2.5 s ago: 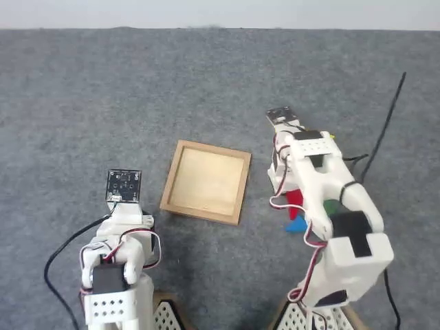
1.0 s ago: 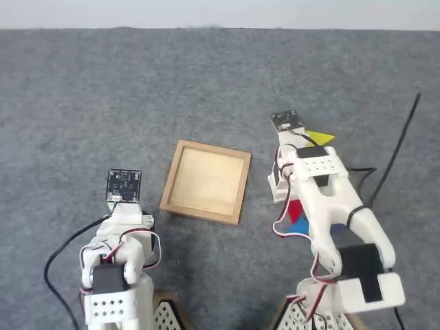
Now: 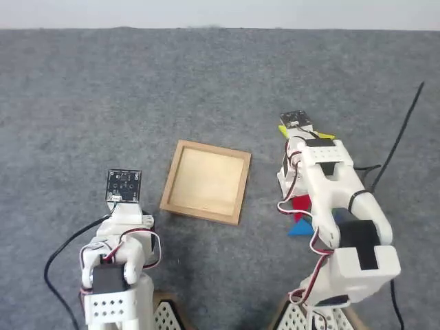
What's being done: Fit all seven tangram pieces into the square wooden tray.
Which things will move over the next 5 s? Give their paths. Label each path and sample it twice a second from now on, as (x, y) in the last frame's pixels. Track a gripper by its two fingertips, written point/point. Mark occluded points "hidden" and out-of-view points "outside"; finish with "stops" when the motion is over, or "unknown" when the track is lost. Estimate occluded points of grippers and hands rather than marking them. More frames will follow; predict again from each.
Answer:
right gripper: (292, 181)/(301, 179) (292, 179)/(301, 177) (289, 176)/(298, 174) (293, 176)/(302, 174) (288, 178)/(296, 176) (283, 180)/(291, 177) (283, 179)/(292, 176) (283, 178)/(292, 175) (291, 173)/(300, 171) (286, 176)/(295, 173) (285, 186)/(294, 183)

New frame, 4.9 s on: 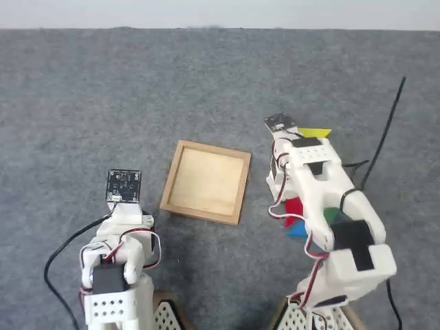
red triangle: (296, 197) (298, 198) (298, 198) (298, 192) (302, 180) (300, 179) (298, 188) (298, 191) (296, 193) (293, 194) (290, 194)
right gripper: (284, 185)/(293, 182) (287, 188)/(296, 186) (287, 186)/(296, 184) (269, 175)/(278, 173) (280, 176)/(289, 172) (278, 174)/(286, 168) (276, 181)/(284, 175) (277, 179)/(285, 175) (280, 185)/(288, 181) (275, 188)/(283, 184) (268, 190)/(276, 185)

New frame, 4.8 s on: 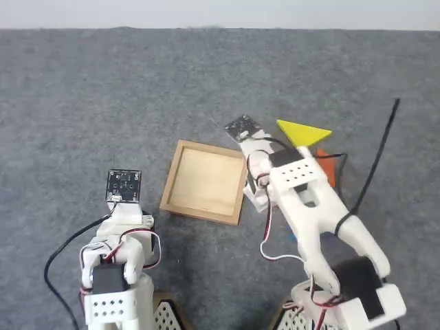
red triangle: (290, 192) (289, 195) (286, 195) (286, 191) (289, 186) (289, 183) (289, 183) (288, 184) (280, 189) (276, 194) (274, 195)
right gripper: (265, 188)/(273, 184) (272, 193)/(281, 188) (277, 194)/(286, 189) (274, 188)/(282, 183) (271, 184)/(279, 179) (280, 185)/(287, 179) (281, 184)/(289, 179) (282, 185)/(289, 179) (263, 195)/(270, 189) (268, 191)/(276, 186) (267, 197)/(274, 191)

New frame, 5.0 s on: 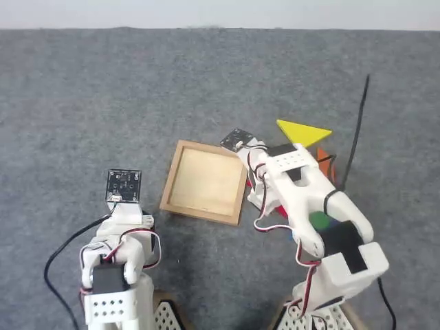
red triangle: (274, 195) (274, 195) (269, 198) (267, 201) (261, 202) (250, 199) (247, 200) (247, 200) (240, 196) (225, 188) (213, 182)
right gripper: (267, 197)/(274, 191) (269, 196)/(276, 189) (259, 200)/(266, 194) (263, 188)/(270, 183) (270, 193)/(278, 189) (260, 200)/(268, 195) (251, 197)/(258, 192) (265, 203)/(273, 199) (264, 202)/(272, 198) (243, 191)/(251, 186) (233, 183)/(241, 178)

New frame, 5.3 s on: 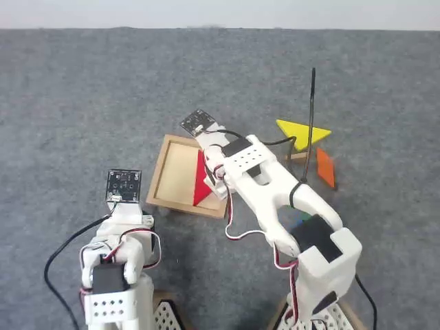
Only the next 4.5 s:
red triangle: (208, 179) (206, 178) (216, 179) (234, 178) (234, 176) (227, 177) (220, 179) (216, 179) (212, 179) (208, 179)
square wooden tray: (192, 176) (192, 177) (204, 180) (222, 183) (224, 182) (219, 183) (213, 185) (212, 185) stops
right gripper: (224, 182)/(232, 177) (220, 184)/(229, 180) (233, 183)/(242, 180) (256, 176)/(265, 173) (260, 172)/(269, 170) (257, 174)/(266, 172) (253, 176)/(262, 174) (246, 179)/(255, 176) (237, 182)/(246, 179) (229, 185)/(238, 182)

